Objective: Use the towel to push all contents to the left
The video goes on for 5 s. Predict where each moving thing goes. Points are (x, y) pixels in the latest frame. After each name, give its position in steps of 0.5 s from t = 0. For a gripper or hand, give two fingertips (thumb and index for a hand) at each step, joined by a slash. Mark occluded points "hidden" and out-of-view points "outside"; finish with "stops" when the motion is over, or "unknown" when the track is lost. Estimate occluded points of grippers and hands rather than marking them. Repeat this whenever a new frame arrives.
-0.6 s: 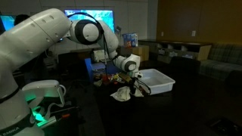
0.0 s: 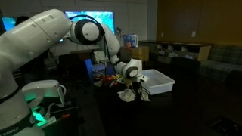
white towel: (133, 95) (135, 95) (137, 96) (136, 93) (133, 91) (130, 88) (124, 84) (121, 82) (122, 81) (127, 83) (131, 85)
gripper: (137, 97)/(137, 97) (140, 98)/(140, 98) (142, 99)/(142, 98) (138, 96)/(138, 96) (137, 93)/(137, 93) (133, 90)/(133, 90) (128, 86)/(128, 86) (124, 83)/(124, 83) (123, 82)/(123, 82) (133, 85)/(132, 85) (136, 87)/(136, 87)

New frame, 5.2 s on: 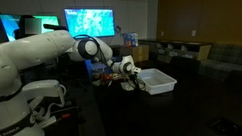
white towel: (132, 85) (131, 84) (127, 83) (129, 80) (129, 77) (136, 72) (147, 70) (154, 73) (159, 76) (160, 82) (160, 83)
person's hand: outside outside outside outside outside outside outside outside outside (54, 17)/(60, 16) (36, 10)/(42, 11)
gripper: (137, 88)/(137, 88) (135, 87)/(135, 87) (130, 84)/(130, 84) (131, 81)/(131, 81) (131, 77)/(131, 77) (137, 71)/(137, 71) (148, 69)/(148, 69) (157, 71)/(157, 71) (160, 75)/(158, 74) (163, 74)/(157, 72) (166, 66)/(157, 64)

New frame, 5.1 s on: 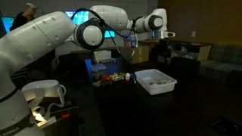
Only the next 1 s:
person's hand: (30, 8)/(36, 10) (39, 34)/(44, 36) (48, 60)/(52, 62)
gripper: (167, 63)/(157, 61) (165, 54)/(155, 53) (154, 56)/(147, 53)

